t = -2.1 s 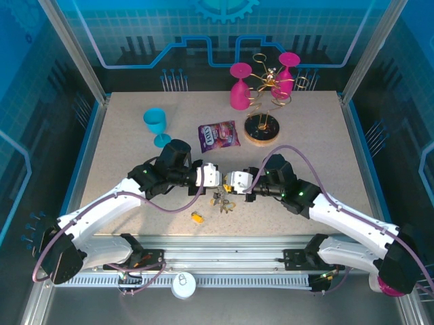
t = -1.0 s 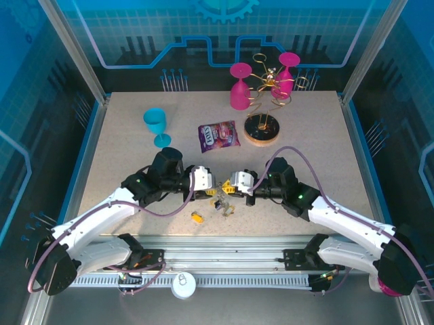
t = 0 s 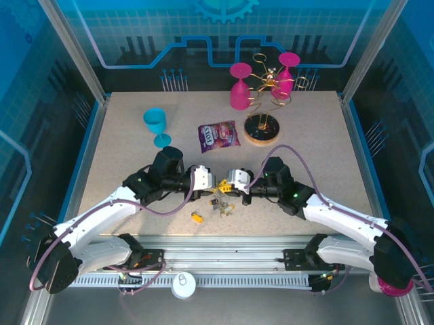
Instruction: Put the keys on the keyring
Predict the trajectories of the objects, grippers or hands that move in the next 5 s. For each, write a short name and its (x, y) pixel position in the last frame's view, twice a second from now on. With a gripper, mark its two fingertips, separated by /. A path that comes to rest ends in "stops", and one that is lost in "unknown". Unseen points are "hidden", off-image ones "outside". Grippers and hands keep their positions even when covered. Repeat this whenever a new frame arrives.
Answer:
keyring with bunch of keys: (220, 201) (220, 200) (214, 188) (208, 173) stops
key with yellow tag: (197, 217) (197, 217) (197, 217) (197, 217) (201, 214) (205, 212) (207, 210) hidden hidden hidden hidden
robot's left gripper: (218, 187)/(218, 188) (215, 185)/(215, 185) (210, 168)/(210, 168) (203, 154)/(203, 154) stops
robot's right gripper: (220, 187)/(220, 187) (226, 185)/(228, 175) (239, 179)/(244, 172) (212, 211)/(215, 204) (191, 218)/(197, 209) (201, 216)/(204, 210) (218, 212)/(222, 206) (202, 208)/(206, 206) (202, 208)/(206, 206) (200, 208)/(204, 206) (204, 208)/(204, 208)

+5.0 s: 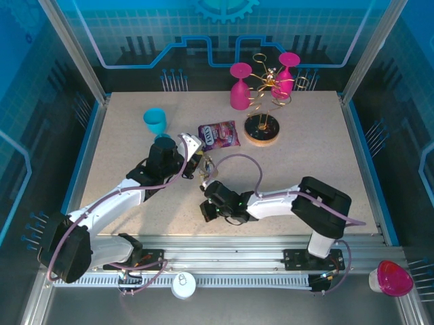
key with yellow tag: hidden hidden (237, 214) (238, 215) (239, 216) (238, 216) (238, 215) (237, 203) (237, 208) (238, 213) (239, 214)
robot's right gripper: (203, 208)/(204, 207) (238, 205)/(238, 205) (242, 208)/(243, 207) (242, 210)/(245, 209) (242, 212)/(246, 210) (242, 213)/(245, 212) (243, 213)/(244, 212) (243, 206)/(243, 206) (243, 203)/(243, 203) (244, 210)/(244, 210) (244, 212)/(247, 210)

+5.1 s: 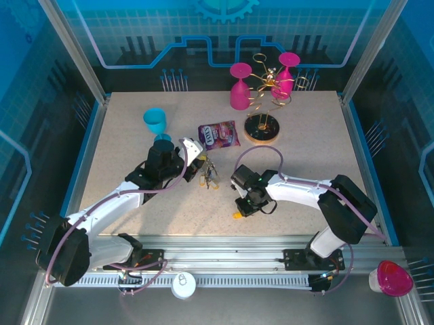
keyring with bunch of keys: (209, 173) (209, 173) (209, 173) (212, 179) (221, 194) (222, 195) (222, 197) (222, 197) (222, 196) stops
key with yellow tag: (239, 215) (239, 215) (237, 209) (232, 193) (228, 186) (227, 185) (226, 185) (226, 185) (228, 177) (229, 179) (225, 184)
robot's left gripper: (205, 157)/(205, 157) (205, 157)/(205, 157) (205, 157)/(205, 157) (211, 164)/(211, 164) (219, 178)/(219, 179) (221, 182)/(221, 182) (221, 184)/(221, 184) (221, 184)/(221, 184) (220, 181)/(221, 181) (218, 179)/(218, 179) (218, 179)/(218, 179)
robot's right gripper: (244, 211)/(247, 210) (245, 211)/(246, 211) (243, 205)/(243, 205) (235, 190)/(235, 190) (228, 185)/(228, 184) (227, 182)/(227, 181) (226, 183)/(226, 182) (225, 182)/(225, 181) (228, 173)/(229, 172) (230, 175)/(230, 175) (224, 182)/(225, 182)

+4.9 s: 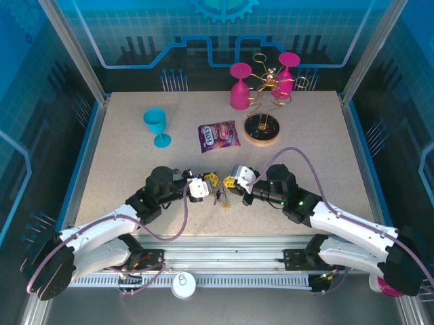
key with yellow tag: (225, 184) (224, 183) (223, 182) (220, 182) (218, 182) (217, 182) (216, 182) (216, 185) (215, 186) (215, 183) (215, 180)

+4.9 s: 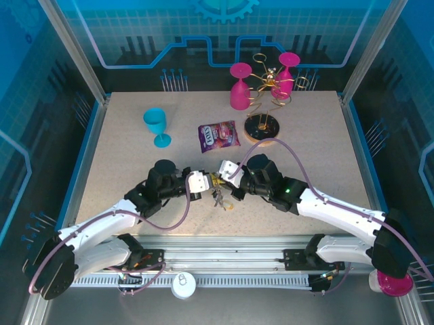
key with yellow tag: (215, 181) (216, 179) (216, 178) (217, 178) (218, 179) (223, 180) stops
robot's right gripper: (219, 178)/(219, 178) (220, 175)/(220, 175) (221, 174)/(222, 174) (222, 174)/(222, 173) (223, 175)/(223, 175) (225, 172)/(225, 172) (225, 174)/(231, 165) (238, 169)/(246, 157) (227, 179)/(231, 166) (226, 180)/(229, 170) (227, 177)/(227, 176)

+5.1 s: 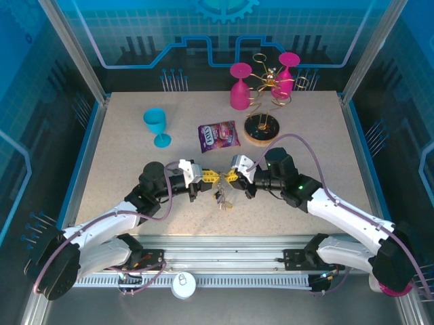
key with yellow tag: (225, 179) (227, 181) (225, 181) (222, 181) (224, 185) (225, 188) (227, 192) (225, 196) (224, 198) (220, 199) (216, 201)
robot's right gripper: (227, 178)/(227, 178) (228, 183)/(228, 183) (227, 185)/(229, 178) (230, 175)/(233, 168) (224, 177)/(225, 173) (224, 177)/(224, 177) (224, 176)/(224, 176) (222, 178)/(223, 172) (225, 183)/(227, 176) (226, 181)/(226, 179) (224, 179)/(224, 179)

